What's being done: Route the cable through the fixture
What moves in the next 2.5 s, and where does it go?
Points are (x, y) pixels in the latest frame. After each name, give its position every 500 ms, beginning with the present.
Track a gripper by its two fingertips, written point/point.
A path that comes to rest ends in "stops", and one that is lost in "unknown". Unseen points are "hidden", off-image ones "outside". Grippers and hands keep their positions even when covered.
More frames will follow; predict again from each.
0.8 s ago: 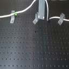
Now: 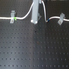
white cable: (35, 13) (35, 14) (34, 14) (34, 14) (33, 15) (33, 15)
robot gripper: (40, 3)/(41, 3) (39, 5)/(40, 4) (38, 6)/(39, 5) (36, 8)/(36, 7) (34, 9)/(35, 9) (33, 11)/(34, 10)

